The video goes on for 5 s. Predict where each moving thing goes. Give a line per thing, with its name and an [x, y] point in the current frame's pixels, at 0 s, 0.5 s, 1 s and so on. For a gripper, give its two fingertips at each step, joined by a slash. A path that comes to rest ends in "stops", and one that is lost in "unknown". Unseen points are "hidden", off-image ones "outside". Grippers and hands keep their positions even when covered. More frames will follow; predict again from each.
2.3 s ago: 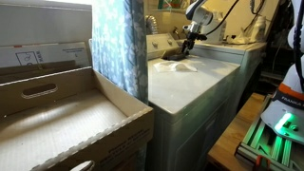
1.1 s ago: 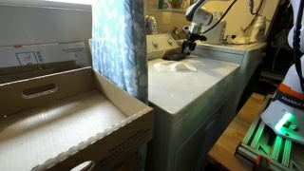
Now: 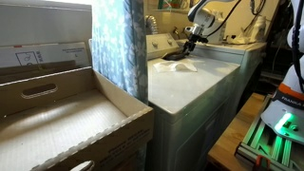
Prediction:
gripper: [183, 54]/[187, 56] [181, 52]/[183, 54] [180, 52]/[180, 54] [178, 51]/[177, 54] [178, 50]/[178, 52] [180, 51]/[179, 52] [182, 52]/[180, 52] [186, 49]/[182, 48] [186, 54]/[183, 54] [184, 56]/[181, 57] [184, 56]/[180, 57]

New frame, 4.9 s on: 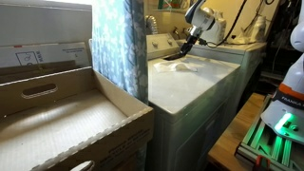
gripper: [184, 56]/[180, 56] [183, 57]/[179, 57] [182, 57]/[177, 58] [178, 56]/[173, 57] [176, 56]/[171, 57] [177, 52]/[172, 54] [180, 54]/[175, 55] [180, 55]/[175, 56] [182, 56]/[177, 57] [181, 57]/[177, 58] [180, 58]/[175, 58]

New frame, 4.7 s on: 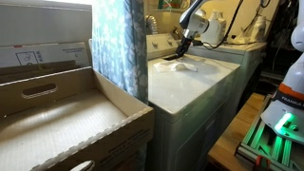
gripper: [181, 58]/[176, 59] [180, 58]/[175, 58] [179, 58]/[175, 59] [180, 58]/[176, 59] [179, 58]/[175, 60] [177, 57]/[172, 58] [176, 57]/[170, 57] [180, 53]/[175, 54] [185, 49]/[180, 49] [190, 44]/[184, 43] [195, 36]/[190, 36]

